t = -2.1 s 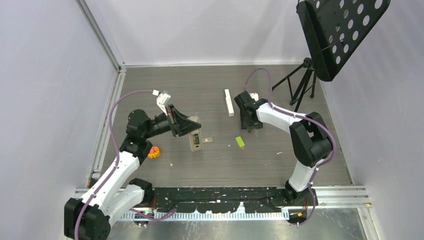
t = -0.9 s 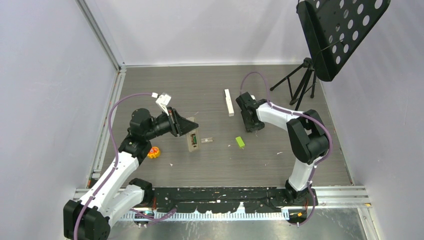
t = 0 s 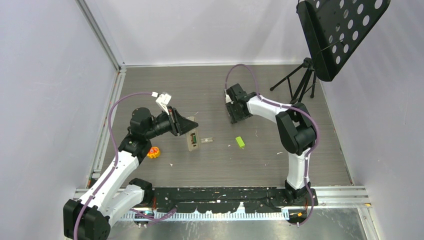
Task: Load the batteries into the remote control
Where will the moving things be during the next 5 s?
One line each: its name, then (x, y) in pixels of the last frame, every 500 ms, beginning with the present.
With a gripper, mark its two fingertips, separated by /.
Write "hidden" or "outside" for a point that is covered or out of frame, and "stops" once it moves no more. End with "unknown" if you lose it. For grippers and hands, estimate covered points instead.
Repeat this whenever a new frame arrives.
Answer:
small dark battery: hidden hidden hidden hidden hidden (231, 118) (232, 126) (217, 129) (204, 134) (201, 135) (201, 134)
robot's right gripper: (236, 122)/(245, 118) (231, 121)/(239, 115) (229, 119)/(235, 112) (230, 116)/(234, 111) (229, 117)/(236, 112) (230, 117)/(232, 116) (234, 128)/(235, 128) (210, 123)/(211, 123) (200, 132)/(201, 132) (197, 134)/(200, 132) (194, 129)/(201, 127)

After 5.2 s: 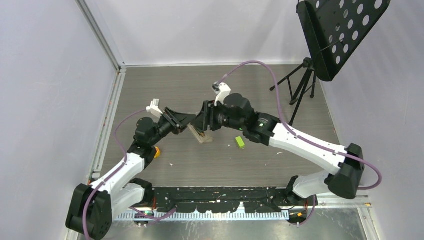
beige remote control: (198, 131) (192, 114) (190, 108) (188, 107) (189, 107) (189, 108) (194, 114) (197, 120) (197, 123) (194, 127) (188, 133)
small dark battery: (201, 133) (195, 115) (192, 109) (190, 108) (191, 108) (190, 107) hidden hidden (199, 128) (196, 132) (192, 137)
robot's left gripper: (194, 117)/(195, 115) (187, 104)/(186, 101) (185, 98)/(184, 95) (183, 96)/(181, 94) (185, 97)/(183, 94) (183, 96)/(182, 94) (190, 98)/(189, 96) (197, 108)/(197, 107) (198, 110)/(199, 109) (198, 111)/(198, 111) (187, 120)/(189, 120)
robot's right gripper: (192, 122)/(200, 120) (197, 109)/(206, 110) (195, 102)/(204, 106) (195, 108)/(205, 112) (191, 110)/(198, 114) (188, 110)/(191, 112) (185, 117)/(193, 121) (193, 122)/(198, 123) (198, 127)/(201, 127) (197, 130)/(204, 127) (210, 118)/(217, 118)

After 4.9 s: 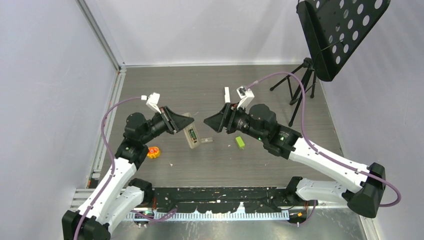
beige remote control: (190, 131) (184, 137) (182, 140) (184, 137) (187, 136) (202, 136) (210, 133) (208, 135) (205, 138) stops
beige battery cover: (207, 140) (207, 140) (207, 140) (207, 140) (208, 138) (223, 136) (229, 134) (228, 134) (227, 134) hidden hidden
small dark battery: (193, 135) (187, 140) (186, 142) (188, 139) (190, 138) (205, 138) (213, 134) (211, 135) (207, 138) stops
robot's left gripper: (190, 118)/(192, 118) (180, 124)/(183, 123) (178, 127)/(180, 126) (180, 126)/(182, 124) (182, 125)/(185, 123) (199, 125)/(201, 123) (208, 119)/(211, 117) (197, 127)/(206, 121) (184, 136)/(198, 126) (200, 133)/(213, 127) (209, 131)/(213, 130)
robot's right gripper: (206, 119)/(215, 118) (214, 138)/(221, 138) (211, 136)/(215, 136) (213, 138)/(216, 138) (215, 136)/(215, 136) (231, 135)/(231, 135) (238, 132)/(238, 132) (236, 133)/(236, 133) (232, 133)/(232, 133) (220, 128)/(220, 128) (218, 130)/(218, 130)

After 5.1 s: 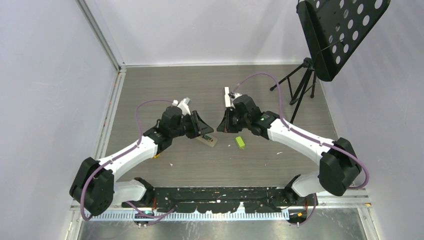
beige battery cover: hidden (216, 126) (215, 112) (214, 108) (213, 104) (213, 98) (212, 98) (213, 100) (214, 106) (214, 116) (213, 120)
robot's left gripper: (209, 131)/(213, 129) (214, 125)/(214, 125) (214, 112)/(214, 113) (214, 107)/(214, 108) (210, 99)/(216, 114) (199, 107)/(208, 106) (209, 108)/(213, 102) (211, 100)/(211, 99) (208, 105)/(208, 105) (212, 116)/(212, 116) (212, 119)/(212, 119)
robot's right gripper: (218, 130)/(218, 130) (222, 120)/(232, 124) (219, 104)/(223, 114) (217, 103)/(218, 107) (216, 100)/(216, 101) (217, 93)/(217, 93) (216, 91)/(216, 92) (215, 94)/(215, 95) (218, 104)/(220, 109) (219, 119)/(223, 119) (214, 122)/(215, 122)

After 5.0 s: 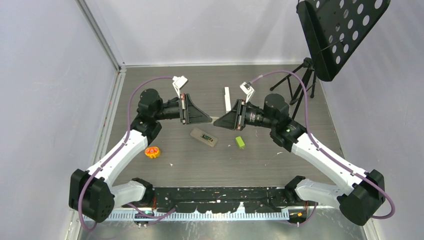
beige battery cover: (213, 120) (213, 121) (213, 121) (213, 122) (212, 124) (210, 128) (209, 132) (208, 135) stops
robot's left gripper: (212, 119)/(212, 119) (210, 120)/(210, 120) (210, 121)/(210, 121) (210, 121)/(211, 121) (207, 125)/(207, 125) (194, 123)/(197, 121) (181, 133)/(189, 128) (183, 137)/(190, 133) (184, 135)/(191, 131) stops
robot's right gripper: (214, 123)/(216, 122) (213, 120)/(214, 119) (212, 120)/(214, 119) (213, 121)/(214, 121) (215, 124)/(215, 124) (219, 121)/(219, 121) (211, 139)/(211, 139) (207, 133)/(208, 134) (208, 135)/(208, 135) stops

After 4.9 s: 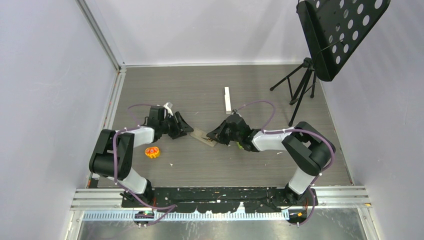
robot's left gripper: (186, 133)/(192, 129) (187, 133)/(193, 129) (186, 132)/(193, 128) (186, 132)/(193, 128) (187, 131)/(193, 127) (187, 131)/(194, 127) (187, 131)/(194, 127) (187, 131)/(193, 127) (178, 129)/(191, 122) (154, 123)/(172, 117) (130, 134)/(152, 130)
robot's right gripper: (209, 136)/(209, 137) (208, 136)/(213, 139) (212, 138)/(214, 140) (211, 139)/(214, 141) (211, 140)/(213, 141) (210, 139)/(211, 140) (210, 137)/(213, 139) (207, 138)/(209, 139) (209, 132)/(212, 134) (238, 127)/(253, 132) (282, 122)/(296, 131)

